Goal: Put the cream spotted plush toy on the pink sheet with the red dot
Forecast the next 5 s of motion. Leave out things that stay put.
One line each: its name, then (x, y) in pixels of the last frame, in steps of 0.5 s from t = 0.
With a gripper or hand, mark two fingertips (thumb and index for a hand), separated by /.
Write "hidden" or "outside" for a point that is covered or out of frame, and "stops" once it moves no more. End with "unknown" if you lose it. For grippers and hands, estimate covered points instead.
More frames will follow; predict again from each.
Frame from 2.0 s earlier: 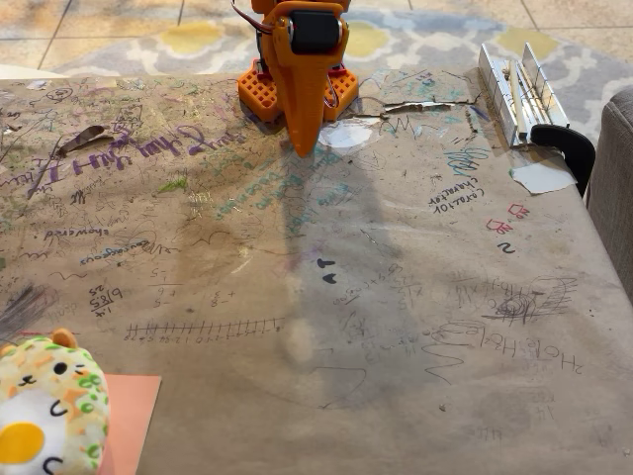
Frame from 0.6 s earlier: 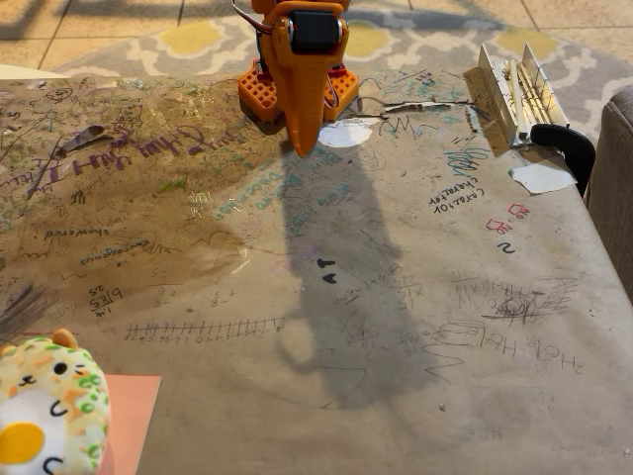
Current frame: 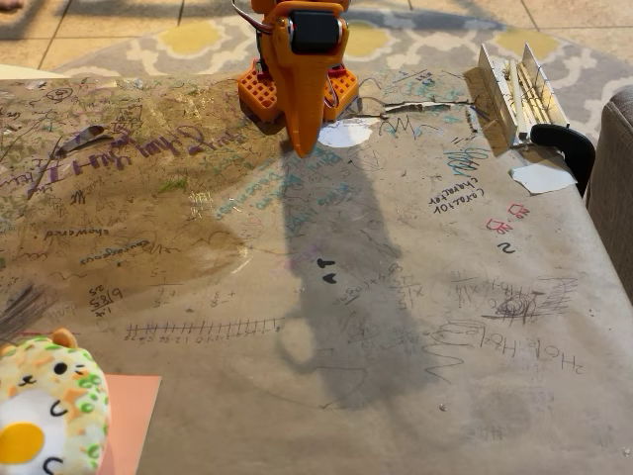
cream spotted plush toy: (44, 412) (44, 412) (44, 412) (44, 412) (44, 412) (44, 412) (44, 413) (43, 418) (46, 413) (74, 314) (120, 170)
orange robot gripper: (303, 157)/(301, 153) (303, 157)/(301, 153) (303, 157)/(301, 153) (303, 157)/(301, 153) (357, 156)/(343, 161) (249, 178)/(238, 169) (114, 298)/(144, 236) (105, 329)/(133, 264) (309, 215)/(273, 188) (354, 150)/(305, 164) (328, 146)/(286, 164)
human hand: outside outside outside outside outside outside outside outside (15, 287)/(36, 324) (41, 272)/(103, 315) (81, 139)/(131, 146)

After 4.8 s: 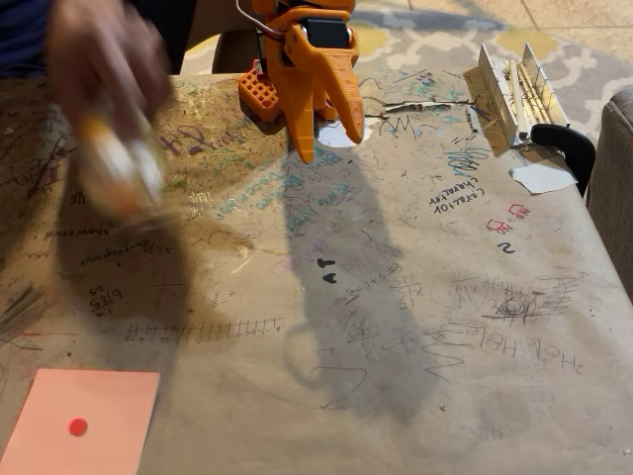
cream spotted plush toy: (117, 166) (125, 175) (133, 184) (133, 191) (140, 186) (138, 190) (143, 184) (208, 84) (210, 100) (146, 230) (107, 308)
orange robot gripper: (357, 142)/(308, 162) (285, 150)/(253, 166) (212, 158)/(198, 169) (104, 188)/(141, 172) (148, 177)/(175, 145) (138, 191)/(166, 156) (138, 182)/(157, 161) (201, 74)/(213, 68) outside outside outside

